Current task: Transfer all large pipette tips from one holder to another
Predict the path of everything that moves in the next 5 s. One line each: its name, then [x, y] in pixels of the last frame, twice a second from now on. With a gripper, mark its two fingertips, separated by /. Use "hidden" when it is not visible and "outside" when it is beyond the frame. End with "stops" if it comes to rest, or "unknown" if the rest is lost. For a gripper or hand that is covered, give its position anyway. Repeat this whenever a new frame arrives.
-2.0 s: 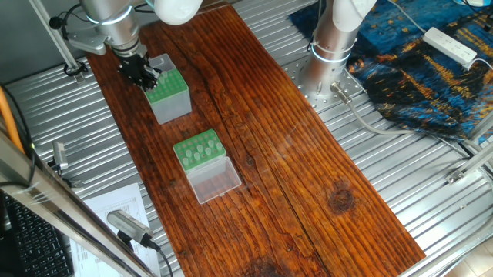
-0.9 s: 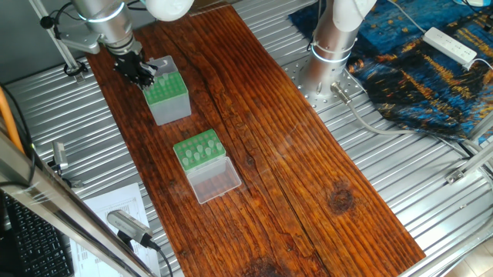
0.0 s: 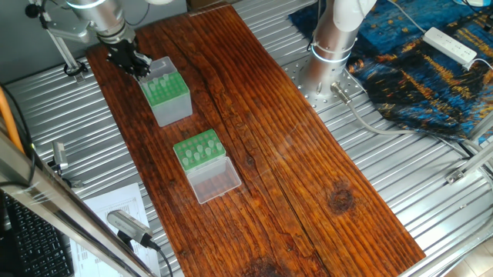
large clear pipette tip: [144, 89] [143, 86] [144, 82] [147, 79] [150, 83] [153, 94] [159, 107] [165, 121] [169, 130] [172, 134] [175, 136]
gripper: [143, 80]/[140, 79] [141, 76]/[138, 76] [142, 72]/[139, 71] [141, 68]/[138, 67] [142, 68]/[139, 67] [147, 84]/[144, 83] [156, 97]/[153, 96] [164, 110]/[161, 109] [166, 118]/[163, 116] [169, 121]/[166, 119] [172, 125]/[169, 123]

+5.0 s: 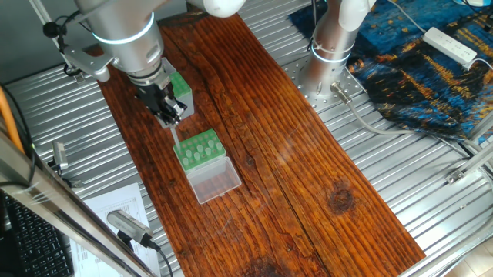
large clear pipette tip: [175, 136] [177, 136] [185, 157] stops
gripper: [172, 125]/[169, 123] [174, 124]/[171, 122] [176, 125]/[170, 122] [177, 121]/[171, 117] [167, 102]/[161, 99] [163, 91]/[157, 88] [166, 91]/[161, 88] [167, 92]/[163, 88] [167, 91]/[164, 87] [168, 91]/[165, 86] [171, 83]/[169, 78]

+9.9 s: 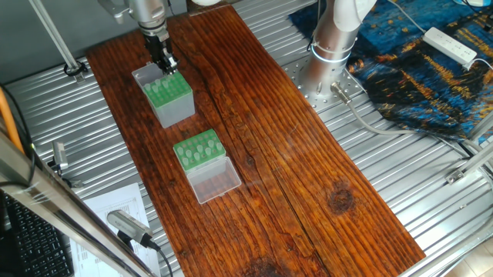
large clear pipette tip: [173, 85] [173, 82] [169, 77] [169, 72] [171, 68] [173, 65] [176, 65] [169, 71] [166, 75] [167, 86] [169, 104]
gripper: [169, 77]/[167, 75] [170, 71]/[168, 70] [165, 65]/[163, 64] [163, 62]/[161, 60] [166, 57]/[163, 55] [171, 53]/[169, 51] [171, 53]/[168, 52] [168, 59]/[165, 57] [164, 64]/[162, 62] [164, 76]/[162, 74] [170, 91]/[168, 89]

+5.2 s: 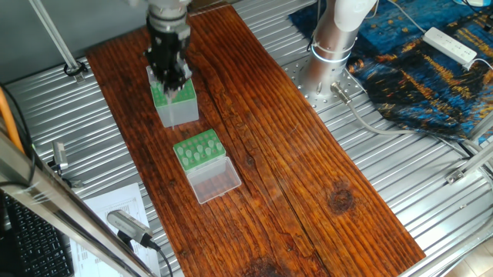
large clear pipette tip: [171, 113] [175, 117] [178, 121] [181, 124] [182, 128] [182, 132] [184, 132] [185, 132] [187, 131] [188, 133] [189, 138]
gripper: [169, 99]/[166, 97] [171, 104]/[169, 102] [178, 108]/[175, 106] [179, 112]/[177, 110] [180, 114]/[177, 112] [181, 120]/[178, 118] stops

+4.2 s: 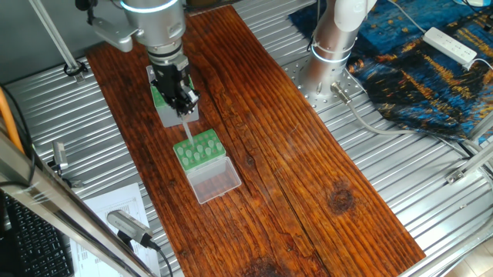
large clear pipette tip: [187, 130] [188, 135] [189, 140] [193, 150] [195, 155] stops
gripper: [183, 118]/[180, 116] [184, 119]/[181, 117] [185, 121]/[182, 119] [186, 121]/[181, 118] [187, 118]/[181, 115] [173, 104]/[167, 102] [162, 97]/[157, 94] [162, 94]/[156, 92] [162, 91]/[157, 89] stops

